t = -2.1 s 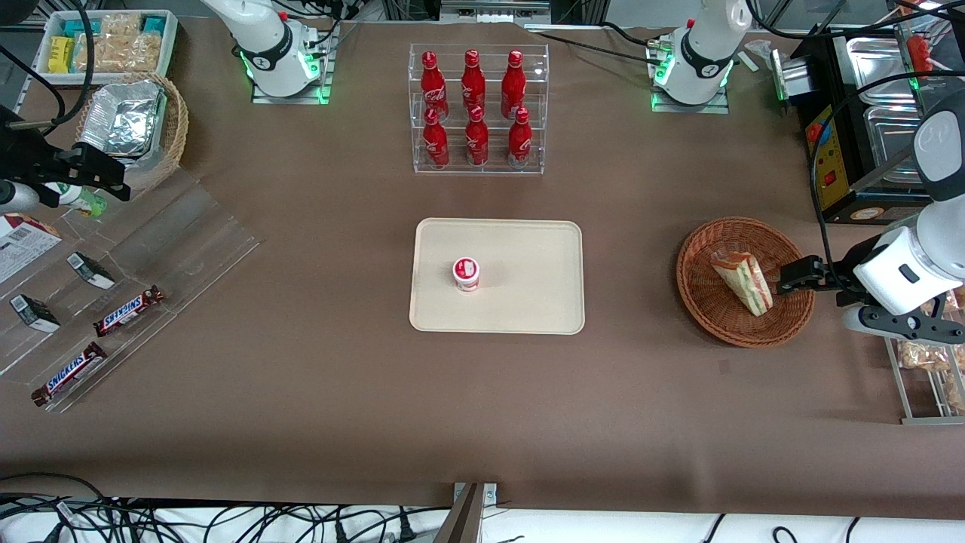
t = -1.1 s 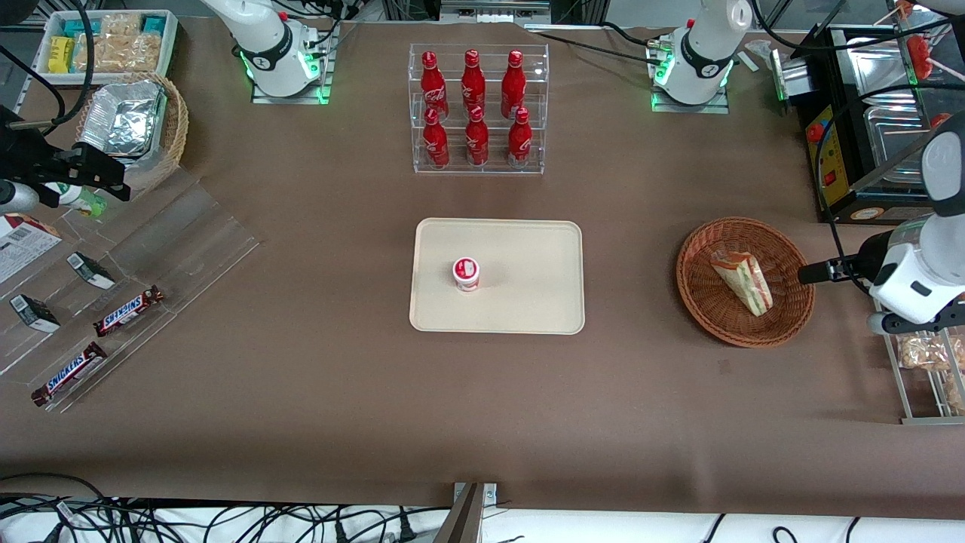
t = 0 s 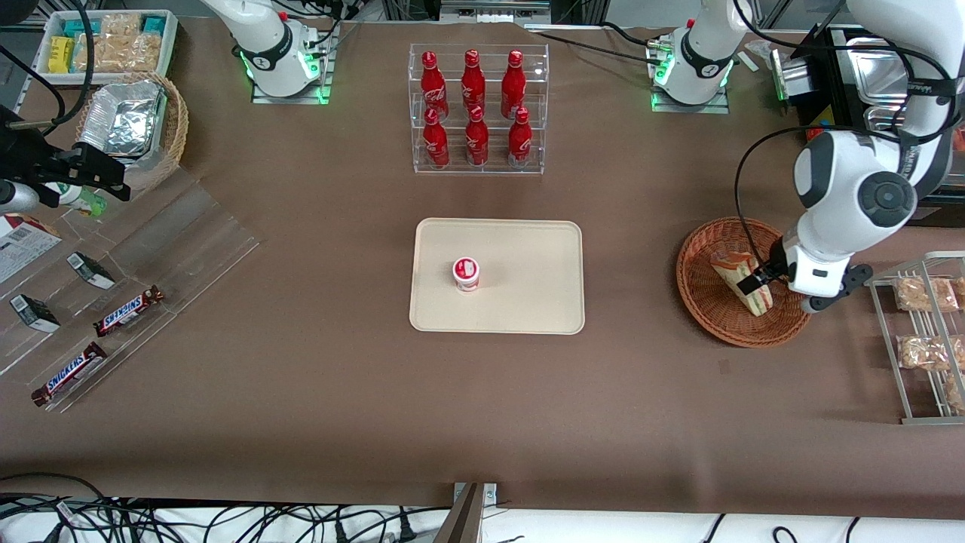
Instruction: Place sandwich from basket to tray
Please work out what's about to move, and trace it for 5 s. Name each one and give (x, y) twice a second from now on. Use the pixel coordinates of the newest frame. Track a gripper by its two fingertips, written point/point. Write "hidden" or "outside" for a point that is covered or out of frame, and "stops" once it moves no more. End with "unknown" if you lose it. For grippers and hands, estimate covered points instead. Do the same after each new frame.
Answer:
wrapped triangular sandwich: (745, 282) (745, 282) (745, 282) (745, 282) (752, 279) (750, 273) (664, 264) (584, 260) (550, 270) (544, 279) (543, 285)
gripper: (744, 288)/(777, 265) (735, 286)/(768, 263) (729, 285)/(761, 261) (728, 277)/(747, 263) (749, 267)/(759, 260) (743, 259)/(754, 253) (656, 235)/(668, 233) (567, 222)/(578, 222) (538, 245)/(548, 245) (535, 261)/(545, 260) (533, 265)/(542, 264)

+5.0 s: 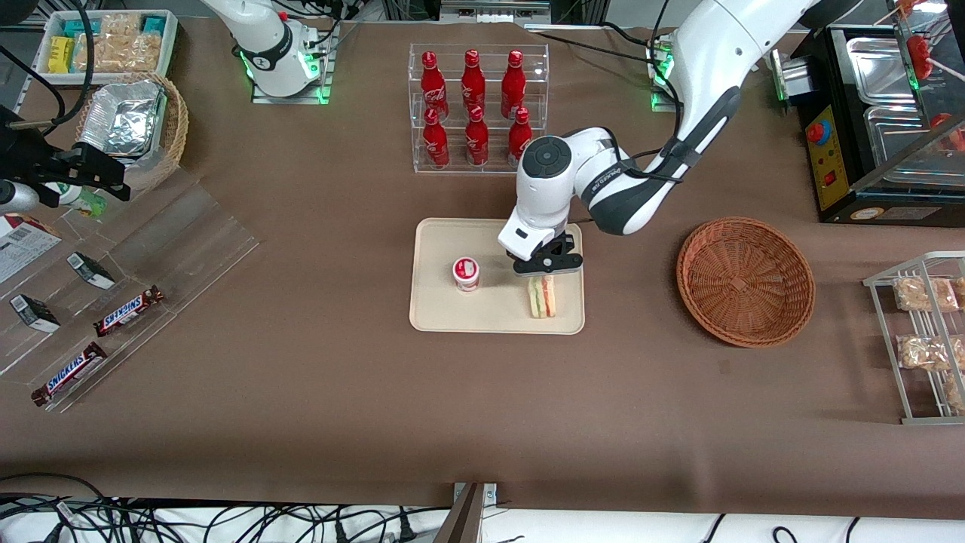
gripper: (533, 265)/(542, 264) (529, 263)/(539, 262) (518, 262)/(547, 259) (530, 272)/(573, 264) (629, 278)/(677, 268) (720, 294)/(772, 286) (791, 299)/(840, 299) (786, 303)/(835, 306) (786, 303)/(835, 306) (783, 304)/(831, 306) (777, 304)/(828, 301)

